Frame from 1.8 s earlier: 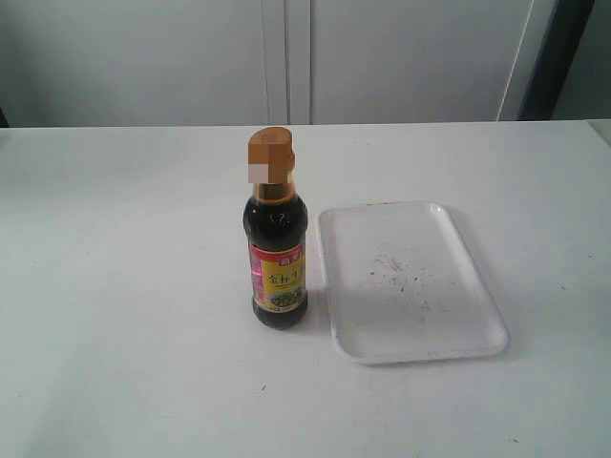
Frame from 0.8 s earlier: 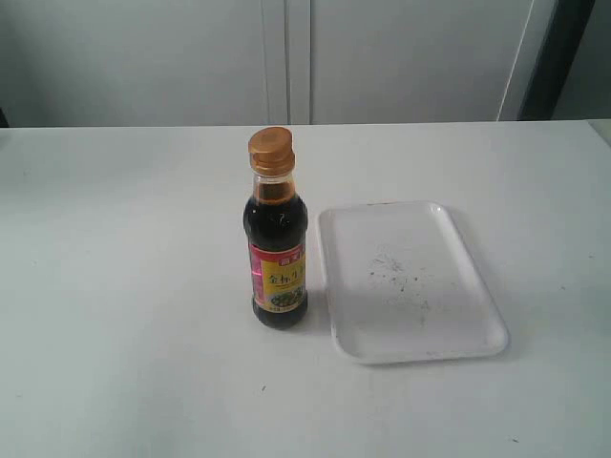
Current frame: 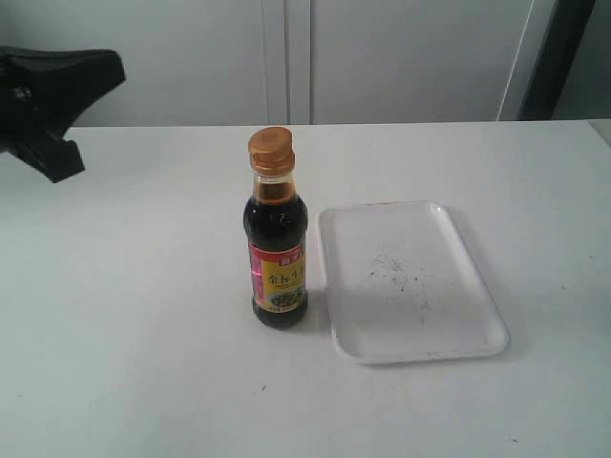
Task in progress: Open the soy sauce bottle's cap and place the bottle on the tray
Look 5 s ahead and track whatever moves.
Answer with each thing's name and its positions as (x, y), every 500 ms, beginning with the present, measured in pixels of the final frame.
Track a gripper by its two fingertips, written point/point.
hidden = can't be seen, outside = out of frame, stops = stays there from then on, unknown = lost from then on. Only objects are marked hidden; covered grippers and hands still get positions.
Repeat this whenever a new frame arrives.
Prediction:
robot's left gripper: (113, 49)/(115, 51) (201, 40)/(234, 62) (255, 59)/(305, 97) (275, 113)/(320, 151) (281, 165)/(322, 212) (283, 206)/(322, 256) (287, 211)/(315, 249) stops

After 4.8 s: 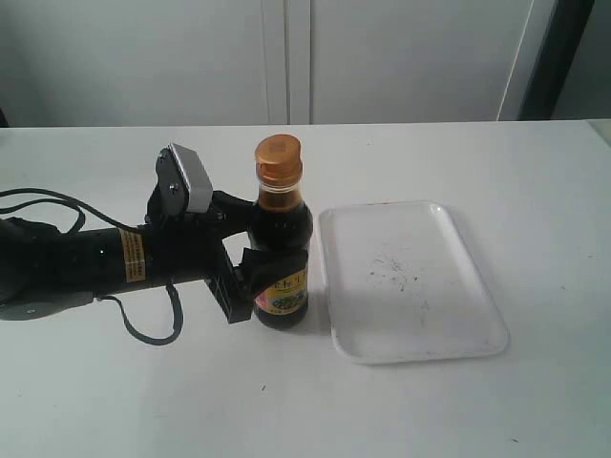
robot's right gripper: outside outside outside (508, 55)/(508, 54) (427, 124)/(427, 124) (352, 147)/(352, 147) (322, 144)/(322, 144) (297, 138)/(297, 138) (287, 146)/(287, 146) (279, 143)/(279, 143) (210, 110)/(210, 109)

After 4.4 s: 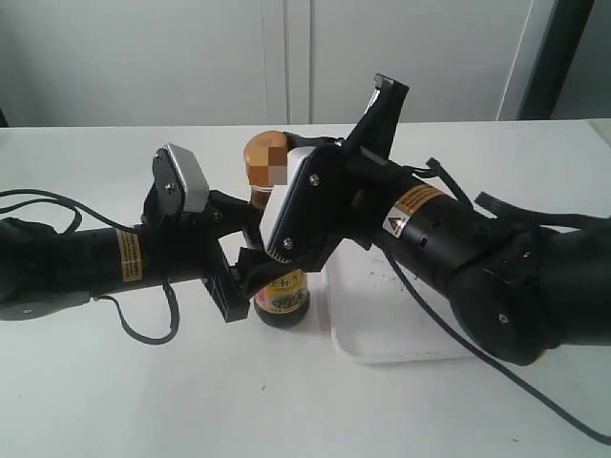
dark soy sauce bottle with orange flip cap: (276, 236) (277, 236) (278, 237) (278, 237) (278, 237) (277, 237) (275, 234) (270, 226) (266, 179) (341, 177) (385, 176)
robot's left gripper: (285, 210)/(313, 249) (285, 209)/(313, 249) (285, 209)/(313, 249) (285, 209)/(313, 249) (285, 209)/(313, 249) (285, 209)/(313, 249) (285, 209)/(313, 247) (278, 199)/(308, 237) (271, 151)/(308, 182) (343, 147)/(387, 184) (395, 148)/(441, 185)
robot's right gripper: (280, 143)/(280, 143) (227, 108)/(227, 108) (294, 87)/(294, 86) (353, 97)/(354, 97) (401, 194)/(401, 194) (519, 246)/(520, 246) (520, 219)/(520, 219) (514, 204)/(514, 204) (513, 184)/(513, 184) (520, 179)/(520, 179) (551, 189)/(551, 189)

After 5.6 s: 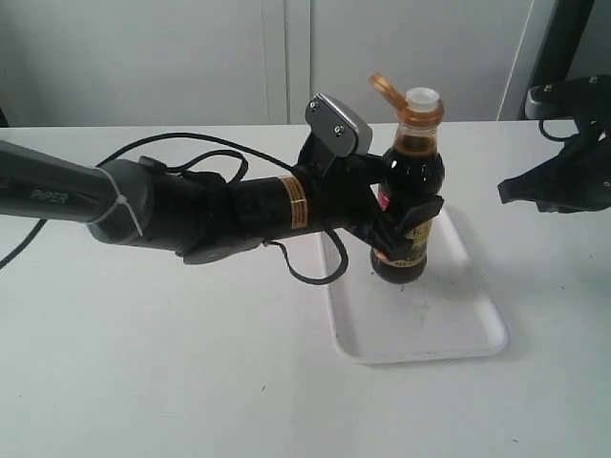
dark soy sauce bottle with orange flip cap: (410, 187) (406, 201) stops
robot's left gripper: (413, 159)/(458, 190) (410, 175)/(454, 206) (408, 176)/(453, 207) (405, 161)/(466, 202) (405, 102)/(474, 143) (399, 30)/(480, 66) (383, 1)/(413, 11) outside (77, 47)/(82, 50) (3, 165)/(8, 166) outside
robot's right gripper: (541, 208)/(541, 208) (538, 204)/(539, 204) (538, 204)/(539, 204) (538, 204)/(539, 204) (538, 204)/(539, 204) (538, 204)/(539, 204) (538, 204)/(539, 204) (543, 207)/(543, 207) (545, 205)/(545, 205) (554, 210)/(554, 210) (595, 176)/(595, 176)

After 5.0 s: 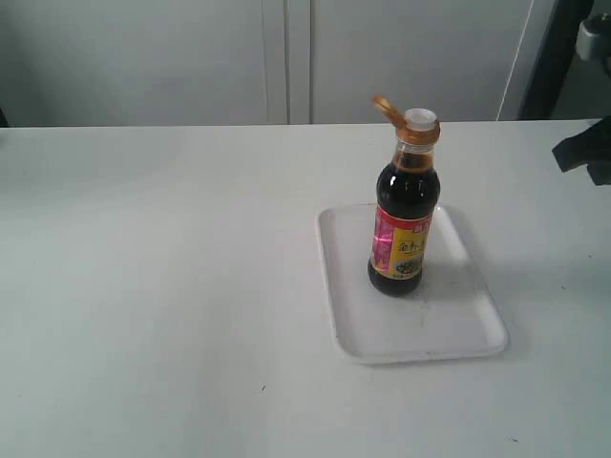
robot's right gripper: (595, 176)/(595, 176) (597, 144)/(597, 144) outside outside outside stops

